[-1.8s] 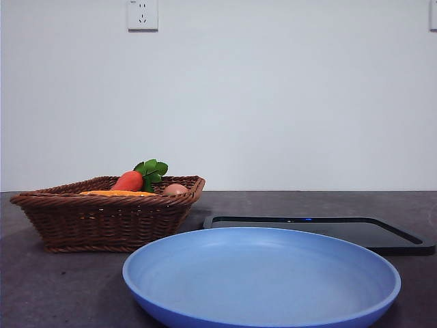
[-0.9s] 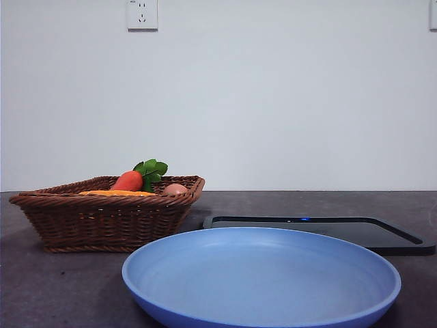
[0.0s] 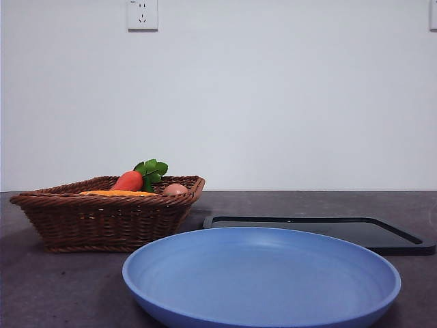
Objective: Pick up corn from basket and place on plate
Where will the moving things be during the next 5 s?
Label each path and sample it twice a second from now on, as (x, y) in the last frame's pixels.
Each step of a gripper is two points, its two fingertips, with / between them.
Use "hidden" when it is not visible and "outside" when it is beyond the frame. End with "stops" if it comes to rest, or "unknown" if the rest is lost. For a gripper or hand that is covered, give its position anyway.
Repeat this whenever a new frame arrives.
blue plate: (262, 281) (262, 281) (262, 281) (262, 281) (262, 281) (265, 277) (300, 180) (338, 97) (350, 78) (348, 76) (282, 125)
orange-yellow corn cob: (122, 205) (122, 205) (122, 205) (122, 205) (122, 205) (122, 205) (122, 205) (122, 205) (122, 205) (122, 179) (162, 81)
left gripper: outside outside outside outside outside outside (86, 47)/(53, 72) (125, 151)/(110, 153) (138, 212)/(128, 205) (146, 194)/(134, 187) (197, 78)/(171, 81)
right gripper: outside outside (424, 77)/(436, 106) (351, 178)/(387, 207) (335, 263)/(363, 267) (347, 260)/(356, 264) (379, 149)/(387, 155) outside outside outside (325, 153)/(330, 157)

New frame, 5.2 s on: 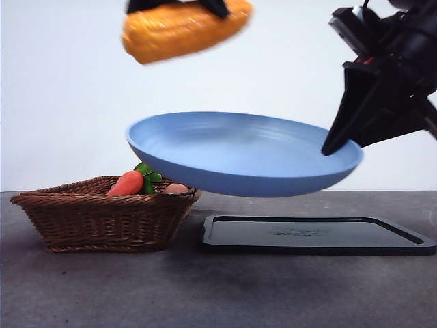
blue plate: (244, 154) (251, 151) (252, 160) (256, 155) (282, 158) (300, 180) (302, 205) (305, 217) stops
orange-yellow corn cob: (185, 29) (231, 125) (247, 147) (264, 145) (291, 153) (304, 179) (306, 203) (308, 212) stops
left gripper: (225, 16)/(191, 24) (273, 127)/(236, 123) (289, 131)/(231, 131) (255, 58)/(196, 34) outside outside outside outside outside outside outside
right gripper: (325, 153)/(330, 157) (329, 154)/(335, 158) (331, 157)/(337, 161) (334, 155)/(340, 159) (353, 159)/(357, 163) (361, 182)/(365, 186) (361, 207)/(366, 211) (364, 217)/(375, 227) (367, 199)/(387, 216) (390, 133)/(414, 148) (423, 21)/(435, 37)

